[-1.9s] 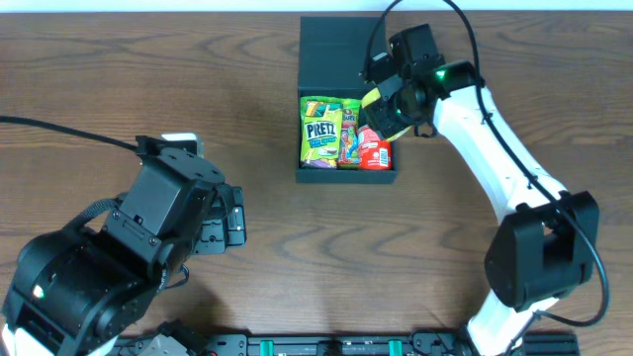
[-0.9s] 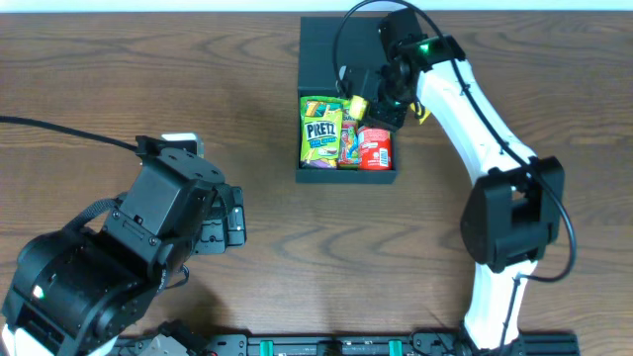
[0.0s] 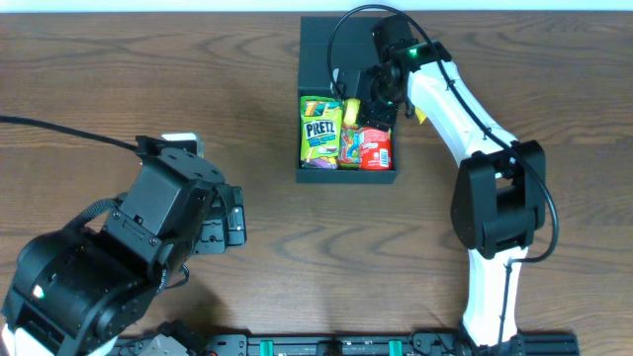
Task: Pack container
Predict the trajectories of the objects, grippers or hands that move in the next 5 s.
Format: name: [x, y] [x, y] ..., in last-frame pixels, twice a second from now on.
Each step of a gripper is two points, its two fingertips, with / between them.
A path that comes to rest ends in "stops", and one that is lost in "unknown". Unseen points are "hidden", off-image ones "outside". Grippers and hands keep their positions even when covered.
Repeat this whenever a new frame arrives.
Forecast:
small yellow snack packet: [430, 98] [430, 98] [430, 98] [430, 98] [431, 98] [431, 98] [432, 98] [434, 102] [436, 108] [419, 114] [380, 132]
right gripper: [369, 127]/[374, 101] [360, 89]/[386, 97] [415, 69]/[449, 85] [419, 84]/[446, 114] [420, 87]/[441, 112] [421, 85]/[440, 111] [426, 87]/[440, 106] [428, 92]/[441, 108] [428, 97]/[442, 112] [412, 104]/[428, 112] [374, 124]/[389, 127]

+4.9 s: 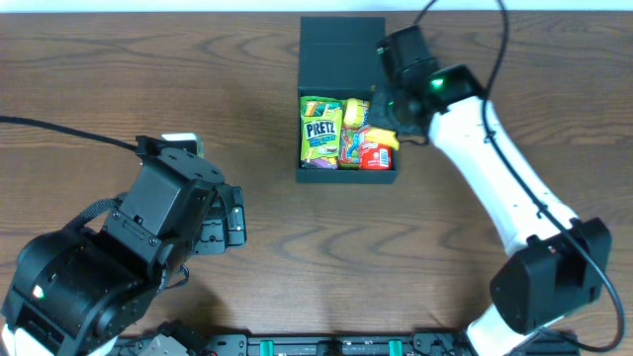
dark green box with hinged lid: [346, 101] [346, 101] [346, 101] [346, 101] [346, 101] [346, 101] [346, 101] [346, 101] [346, 101] [346, 101] [354, 123]
small yellow snack packet: [385, 130] [360, 141] [357, 146] [353, 147] [351, 147] [351, 147] [349, 146] [347, 146] [346, 146] [345, 146] [353, 171]
green Pretz bag: [320, 133] [320, 133] [320, 133] [320, 133] [320, 133] [320, 134] [320, 135] [319, 136] [319, 136] [319, 136] [328, 162]
small red can: [375, 148] [375, 148] [375, 148] [375, 148] [376, 148] [376, 148] [376, 149] hidden hidden hidden [392, 192]
colorful gummy candy bag: [331, 133] [331, 133] [331, 133] [331, 133] [331, 133] [331, 133] [331, 133] [331, 133] [331, 133] [331, 133] [339, 157]
right gripper: [379, 121]/[395, 125] [353, 135]/[369, 137] [349, 139]/[365, 140] [344, 142]/[360, 142] [343, 142]/[359, 142] [345, 141]/[360, 141] [346, 150]/[355, 150] [351, 157]/[358, 157] [357, 164]/[364, 164] [359, 167]/[365, 167] [362, 190]/[368, 190]

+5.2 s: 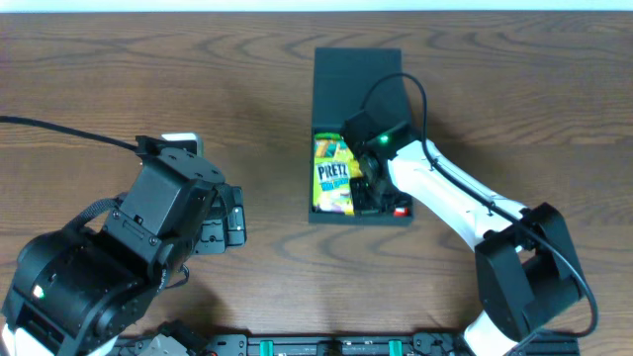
dark green box with hinged lid: [360, 136] [358, 159] [357, 176] stops
small yellow snack packet: [358, 187] [344, 211] [343, 229] [350, 233] stops
green Pretz bag: [333, 179] [320, 198] [318, 216] [322, 223] stops
small red can: [392, 192] [379, 221] [377, 240] [382, 242] [382, 242] [382, 242] [382, 242] [382, 241] stops
colorful gummy candy bag: [344, 172] [332, 192] [329, 211] [334, 217] stops
right gripper: [364, 205]/[370, 205] [347, 228]/[353, 227] [346, 248]/[352, 246] [371, 219]/[375, 220] [420, 190]/[423, 190] [442, 182]/[443, 179] [435, 173]/[436, 170] [426, 160]/[427, 157] [415, 144]/[416, 141] [406, 131]/[407, 128] [403, 133]/[404, 130]

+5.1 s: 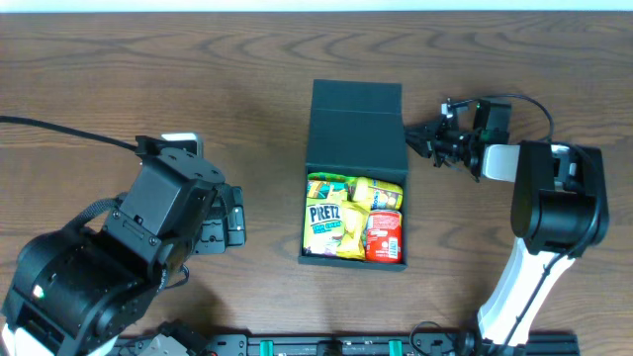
dark green box with hinged lid: [355, 175] [354, 173] [352, 171] [350, 167] [351, 180] [352, 197] [353, 215] stops
right gripper: [403, 133]/[404, 131] [397, 137]/[398, 133] [391, 138]/[391, 134] [379, 125]/[379, 121] [372, 124]/[373, 120] [368, 127]/[369, 123] [364, 130]/[364, 126] [355, 183]/[355, 179] [352, 226]/[353, 222] [358, 255]/[360, 252] [359, 279]/[363, 276]

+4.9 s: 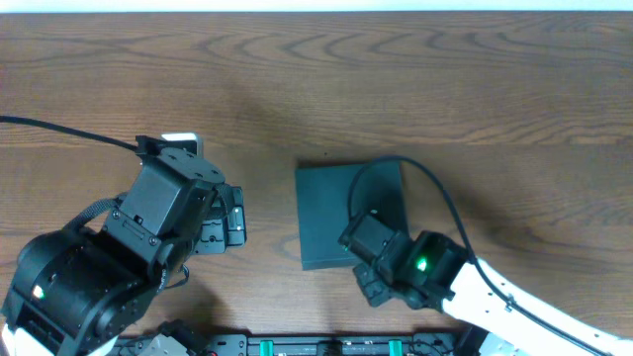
dark green box with hinged lid: [353, 215] [353, 215] [346, 190] [336, 172] [334, 153] [334, 138] [334, 132] stops
right gripper: [362, 279]/[366, 275] [348, 281]/[352, 278] [354, 245]/[358, 242] [341, 222]/[345, 220] [339, 203]/[343, 200] [340, 187]/[344, 184] [352, 170]/[356, 167] [369, 150]/[373, 146] [386, 131]/[389, 124] [432, 133]/[486, 115] [463, 159]/[529, 148]

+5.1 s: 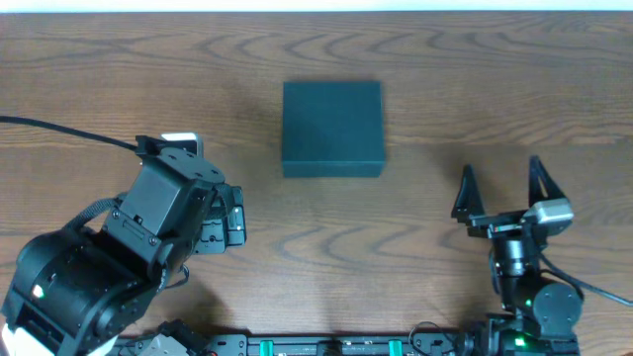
left gripper: [160, 203]/[237, 201] [160, 203]/[237, 201] [160, 203]/[237, 201] [160, 203]/[237, 201] [160, 203]/[237, 201] [160, 203]/[237, 201] [140, 158]/[222, 159] [126, 144]/[205, 149] [129, 168]/[198, 170] [132, 183]/[195, 182] [144, 189]/[204, 188]
right gripper: [468, 165]/[534, 156] [478, 173]/[537, 174] [455, 188]/[510, 188] [446, 193]/[503, 191] stops

